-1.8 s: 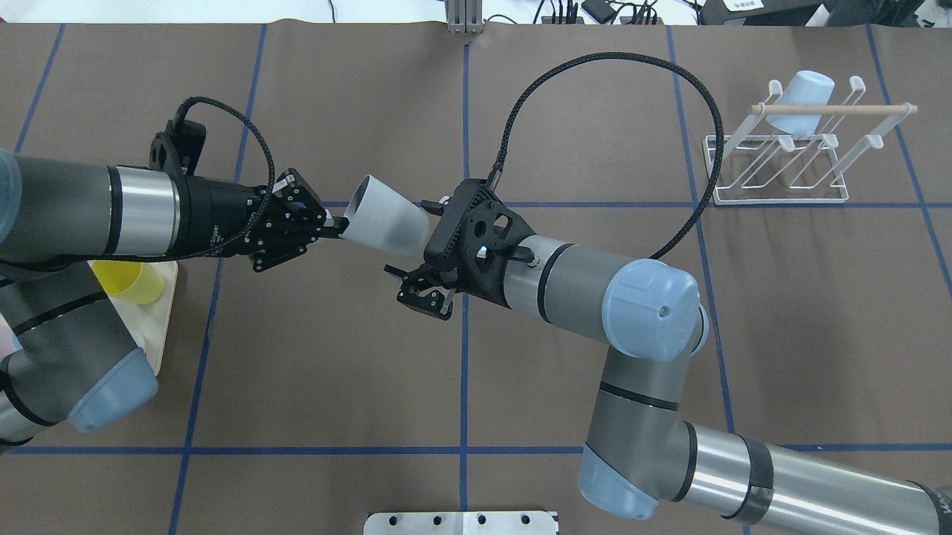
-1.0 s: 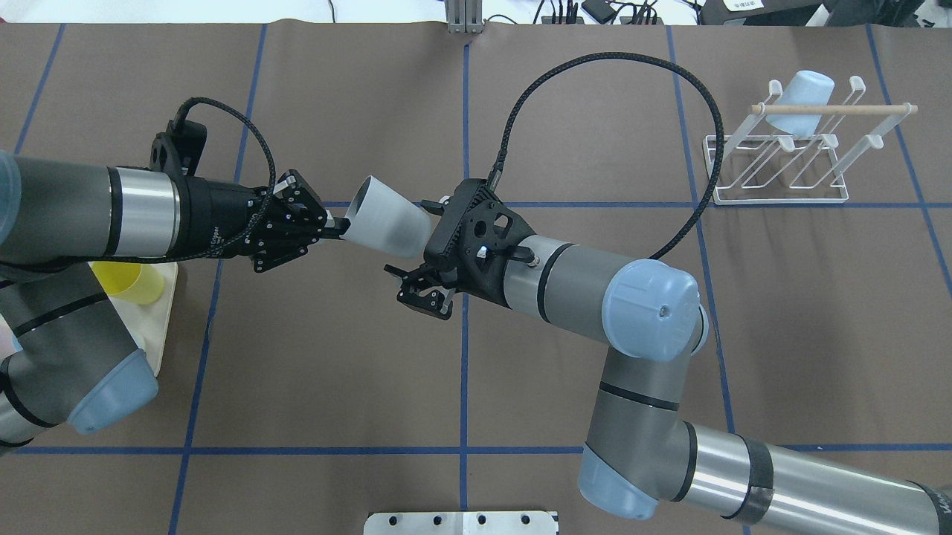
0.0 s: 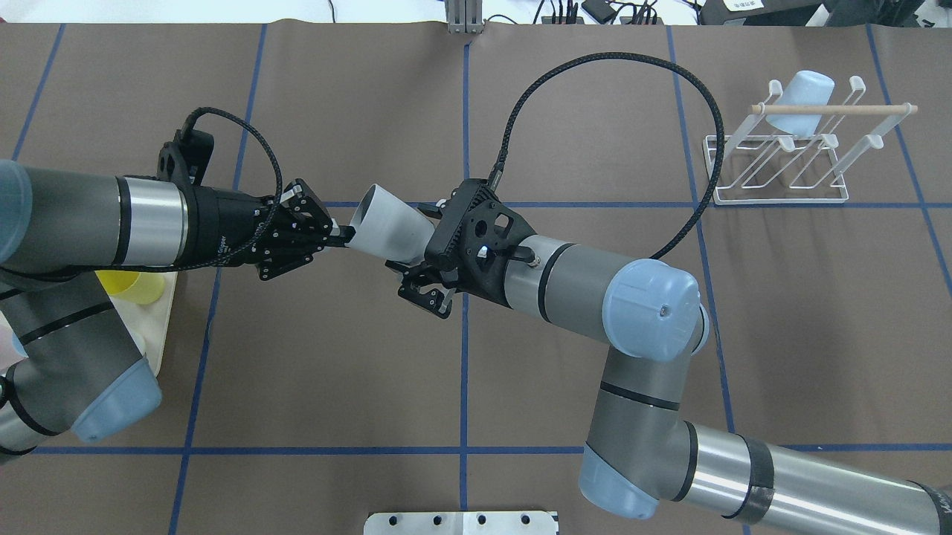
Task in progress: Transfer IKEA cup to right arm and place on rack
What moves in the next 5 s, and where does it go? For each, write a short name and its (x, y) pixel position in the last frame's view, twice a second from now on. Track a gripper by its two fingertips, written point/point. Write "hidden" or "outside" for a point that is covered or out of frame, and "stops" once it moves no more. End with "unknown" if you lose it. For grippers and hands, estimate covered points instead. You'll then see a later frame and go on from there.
grey cup: (393, 226) (393, 224) (402, 212) (450, 181) hidden hidden hidden hidden hidden hidden hidden
robot's left gripper: (352, 237)/(353, 236) (348, 246)/(356, 235) (288, 252)/(324, 222) (206, 251)/(244, 237) (188, 253)/(228, 243) stops
robot's right gripper: (392, 262)/(419, 213) (391, 258)/(416, 214) (395, 254)/(420, 210) (446, 220)/(473, 182) (566, 155)/(589, 117) (720, 77)/(728, 28) (889, 14)/outside (895, 27)/outside (893, 43)/(871, 7) (914, 48)/(889, 14) (921, 67)/(895, 34)

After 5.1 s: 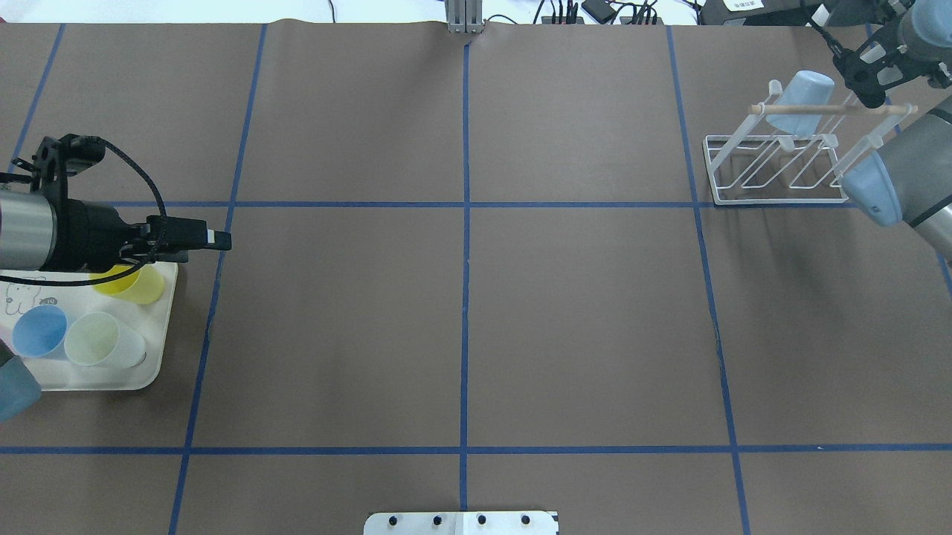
robot's left gripper: (188, 254)/(228, 243) (189, 253)/(228, 242) (188, 254)/(228, 243) (189, 253)/(229, 242) (190, 253)/(230, 242) (190, 253)/(230, 242) (189, 253)/(228, 242) (147, 229)/(189, 225) (32, 190)/(80, 201) outside/(42, 187) (60, 217)/(112, 238)
robot's right gripper: (919, 69)/(893, 37) (910, 75)/(884, 44) (906, 76)/(879, 45) (898, 79)/(870, 49) (895, 80)/(868, 50) (899, 84)/(861, 43) (887, 75)/(853, 31) (835, 78)/(819, 21) (752, 115)/(759, 51) (648, 173)/(676, 116) (602, 199)/(635, 145)

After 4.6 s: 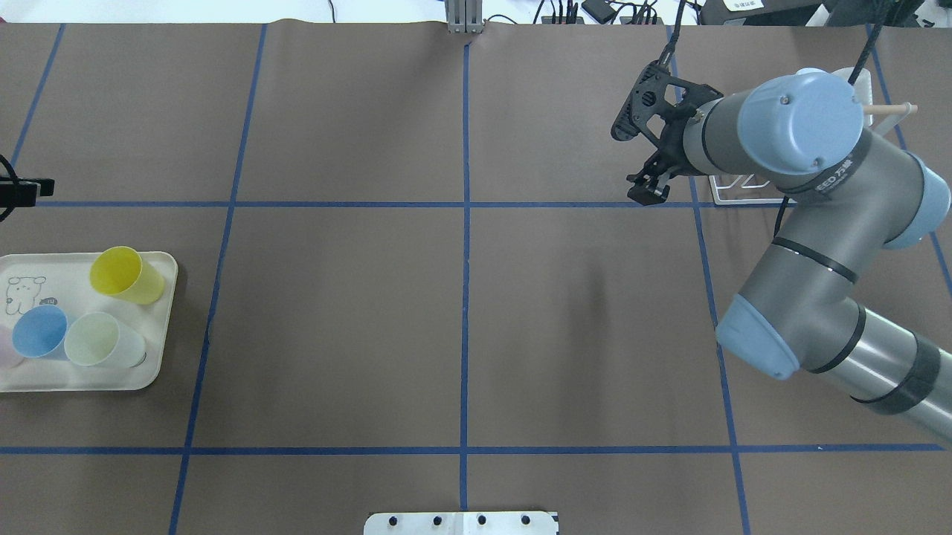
yellow cup: (128, 276) (128, 276) (128, 276) (128, 276) (128, 276) (128, 279) (133, 277) (130, 255) (143, 244) (214, 222) (339, 202)
robot's left gripper: outside/(50, 190) (70, 228)/(120, 249) (68, 256)/(117, 275) (69, 262)/(115, 278) (79, 266)/(110, 277) (92, 269)/(106, 274) (103, 269)/(104, 269) (100, 248)/(101, 248) (124, 234)/(125, 234) (214, 202)/(214, 202) (303, 206)/(303, 206)
robot's right gripper: (633, 180)/(663, 125) (600, 200)/(634, 147) (598, 202)/(632, 149) (598, 203)/(632, 150) (598, 204)/(632, 152) (599, 205)/(633, 152) (600, 205)/(634, 152) (596, 207)/(630, 155) (572, 217)/(603, 165) (532, 249)/(559, 195) (491, 288)/(514, 231)

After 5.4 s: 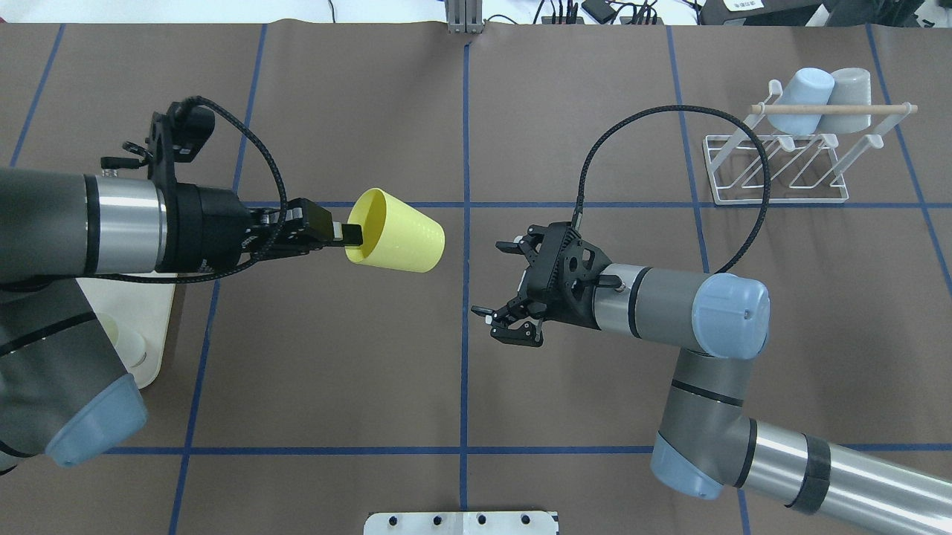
yellow cup: (394, 232) (415, 248) (430, 259) (436, 275) (442, 288) (444, 289) (446, 289) (448, 290) (449, 290) (481, 247) (515, 200)
robot's left gripper: (356, 234)/(356, 234) (378, 249)/(379, 249) (395, 262)/(395, 262) (403, 281)/(404, 281) (407, 290)/(408, 289) (409, 294)/(410, 294) (412, 294)/(412, 294) (414, 294)/(414, 294) (414, 294)/(415, 294) (403, 295)/(426, 288) (340, 274)/(383, 268)
robot's right gripper: (475, 308)/(497, 249) (465, 322)/(486, 263) (456, 331)/(477, 270) (453, 332)/(475, 270) (451, 332)/(473, 269) (449, 330)/(470, 270) (448, 327)/(467, 272) (448, 325)/(466, 273) (447, 322)/(464, 275) (450, 321)/(466, 277) (471, 287)/(489, 246)

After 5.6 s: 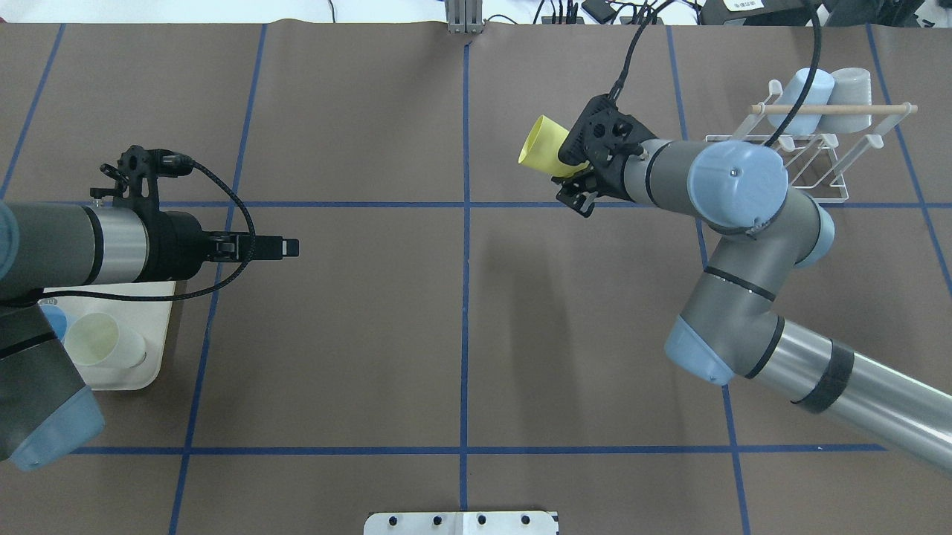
yellow cup: (553, 149) (656, 86) (758, 24) (803, 20) hidden hidden hidden hidden (765, 98) hidden hidden
robot's right gripper: (556, 183)/(577, 147) (646, 90)/(654, 44) (783, 7)/outside outside (838, 28)/outside (833, 42)/(806, 9) (824, 61)/(798, 29) (821, 73)/(795, 41) (819, 84)/(791, 52) (820, 89)/(782, 46) (798, 80)/(765, 32)

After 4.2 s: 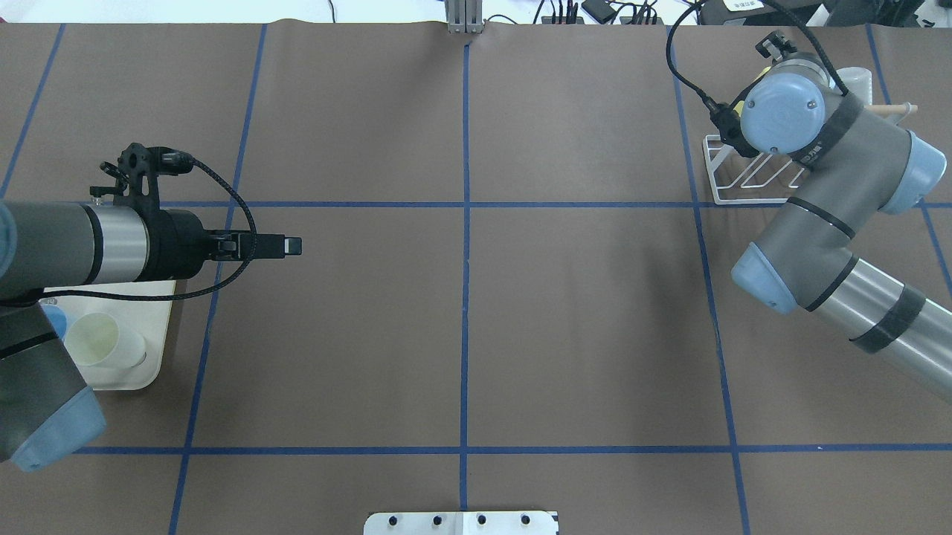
robot's left gripper: (252, 243)/(297, 246) (252, 243)/(297, 246) (235, 244)/(281, 247) (141, 245)/(189, 258) (57, 268)/(108, 287) outside outside outside outside outside outside
robot's right gripper: (818, 85)/(788, 52) (818, 87)/(780, 44) (776, 86)/(751, 32) (687, 131)/(698, 67) (585, 185)/(622, 133) (550, 202)/(591, 154) (544, 209)/(585, 162) stops

